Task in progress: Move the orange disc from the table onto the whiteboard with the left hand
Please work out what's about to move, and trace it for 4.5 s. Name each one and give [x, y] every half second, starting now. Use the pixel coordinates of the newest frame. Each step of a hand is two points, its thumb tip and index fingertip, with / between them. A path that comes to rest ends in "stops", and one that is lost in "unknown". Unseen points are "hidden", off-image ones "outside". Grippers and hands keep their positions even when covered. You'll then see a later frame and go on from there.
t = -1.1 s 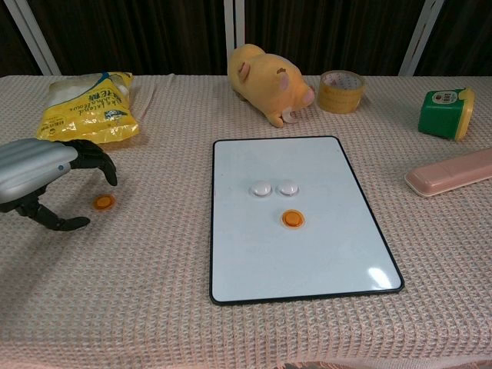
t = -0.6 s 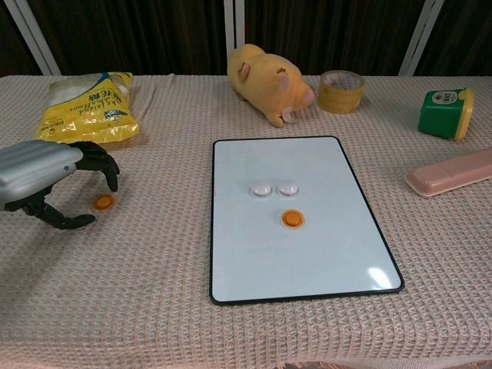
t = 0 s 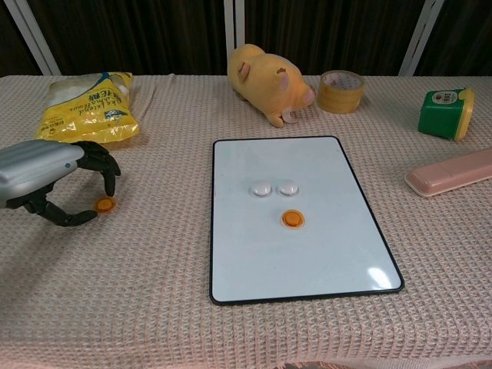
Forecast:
orange disc: [105, 204] [128, 194] [210, 207] [254, 207] [258, 215] [263, 219] [266, 220] stops
left robot hand: [97, 214]/[110, 195] [121, 204]/[134, 185] [201, 216]/[217, 198] [244, 216]/[260, 198] [249, 223]/[264, 206] [253, 226]/[269, 210] [257, 227]/[273, 212] [257, 225]/[273, 210] [257, 224]/[276, 206] [255, 221]/[281, 198]

